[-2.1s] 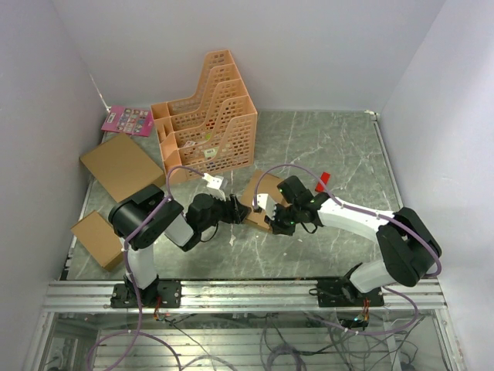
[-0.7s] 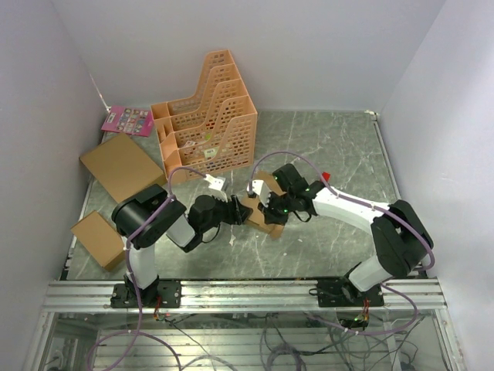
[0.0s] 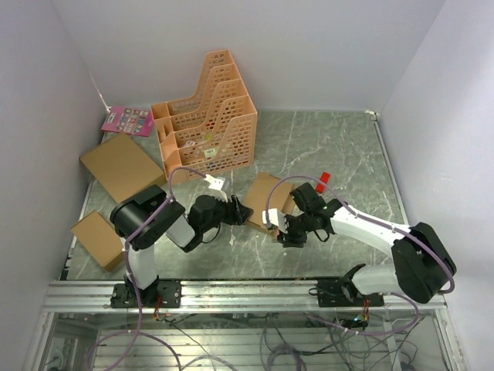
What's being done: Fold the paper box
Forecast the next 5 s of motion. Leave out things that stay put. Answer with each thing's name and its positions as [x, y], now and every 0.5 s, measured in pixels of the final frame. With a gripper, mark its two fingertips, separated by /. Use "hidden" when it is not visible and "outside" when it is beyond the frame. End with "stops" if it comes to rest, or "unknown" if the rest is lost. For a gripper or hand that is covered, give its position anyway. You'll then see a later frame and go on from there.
robot's left gripper: [242, 208]/[253, 212] [242, 211]/[253, 214] [242, 211]/[253, 214] [242, 211]/[253, 214] [241, 212]/[252, 215] [241, 212]/[252, 215] [241, 212]/[252, 215] [241, 212]/[252, 215] [240, 213]/[252, 215] [234, 209]/[248, 211] [230, 222]/[230, 222]
robot's right gripper: [283, 246]/[282, 236] [281, 239]/[280, 233] [279, 240]/[279, 235] [279, 239]/[279, 238] [279, 238]/[279, 237] [279, 238]/[279, 238] [276, 236]/[276, 235] [274, 235]/[274, 234] [273, 234]/[273, 233] [276, 224]/[277, 219] [288, 171]/[288, 171]

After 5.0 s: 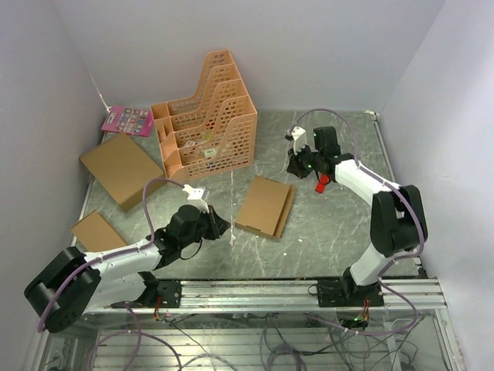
brown cardboard box: [265, 207] [265, 207] [272, 215] [273, 221] [271, 222] [269, 223] [270, 222] stops
robot's left gripper: [230, 224]/[230, 224] [235, 228]/[235, 228] [236, 223]/[236, 223] [237, 207]/[237, 207] [246, 194]/[246, 194] [234, 187]/[236, 187] [223, 230]/[223, 230] [234, 241]/[234, 241] [237, 226]/[237, 226] [229, 222]/[229, 222] [232, 237]/[232, 237]
robot's right gripper: [288, 170]/[288, 170] [287, 179]/[287, 178] [291, 193]/[291, 192] [300, 213]/[300, 213] [299, 233]/[299, 232] [301, 237]/[301, 236] [304, 198]/[305, 196] [301, 201]/[302, 200] [300, 212]/[300, 211] [303, 207]/[305, 200] [303, 225]/[301, 215]

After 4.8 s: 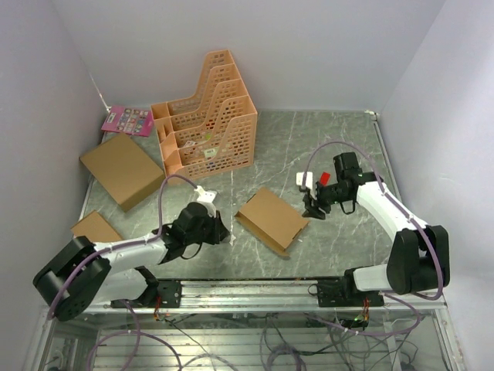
robot's left gripper: [228, 232]/[229, 233] [238, 230]/[238, 230] [239, 210]/[239, 210] [237, 224]/[238, 225] [262, 244]/[267, 257] [280, 251]/[283, 265] [281, 252]/[282, 261] [279, 248]/[280, 255] [280, 250]/[280, 253] [281, 250]/[281, 250] [281, 249]/[281, 249]
robot's right gripper: [302, 215]/[303, 202] [304, 222]/[302, 211] [307, 220]/[305, 208] [306, 235]/[301, 213] [305, 235]/[301, 214] [306, 235]/[302, 213] [306, 234]/[302, 213] [306, 234]/[302, 213] [306, 235]/[302, 214] [305, 232]/[303, 211] [305, 217]/[309, 204]

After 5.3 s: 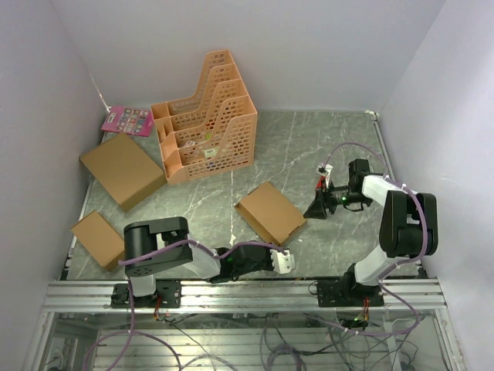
robot's left gripper: [281, 249]/[281, 249] [281, 248]/[281, 248] [280, 248]/[280, 248] [277, 247]/[277, 247] [276, 247]/[276, 247] [276, 247]/[276, 247] [276, 247]/[276, 247] [274, 246]/[274, 246] [274, 245]/[274, 245] stops
robot's right gripper: [304, 215]/[308, 209] [303, 215]/[306, 212] [303, 215]/[307, 212] [302, 215]/[306, 213] [301, 213]/[305, 210] [296, 212]/[300, 209] stops

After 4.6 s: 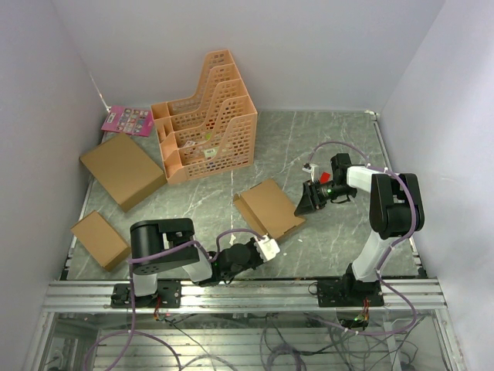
robot's left gripper: [272, 244]/[272, 244] [271, 242]/[271, 242] [271, 240]/[271, 240] [272, 238]/[272, 238] [272, 237]/[272, 237] [271, 236]/[271, 236] [270, 236]/[270, 236] [270, 236]/[270, 236] [272, 235]/[272, 235] [271, 235]/[271, 235] [271, 230]/[273, 232]

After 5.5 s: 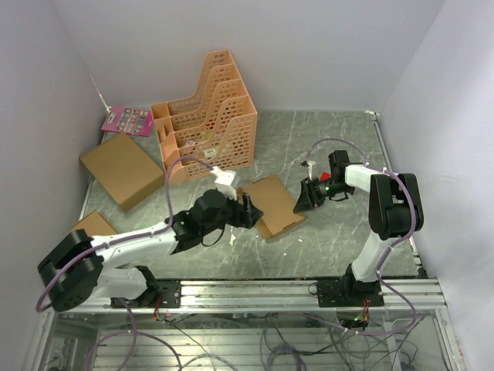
robot's left gripper: [247, 208]/[263, 213] [247, 233]/[262, 230] [260, 238]/[274, 231] [268, 237]/[274, 230] [271, 234]/[274, 231] [268, 238]/[275, 234] [249, 221]/[262, 221] [241, 178]/[255, 181] [247, 181]/[258, 185] [241, 194]/[251, 197] [248, 209]/[258, 212]
robot's right gripper: [294, 211]/[297, 209] [294, 211]/[297, 209] [294, 211]/[297, 209] [294, 211]/[297, 209] [294, 211]/[297, 209] [294, 211]/[299, 207] [303, 199]/[307, 191] [305, 229]/[305, 229] [304, 219]/[304, 218] [304, 209]/[304, 208] [308, 207]/[308, 201]

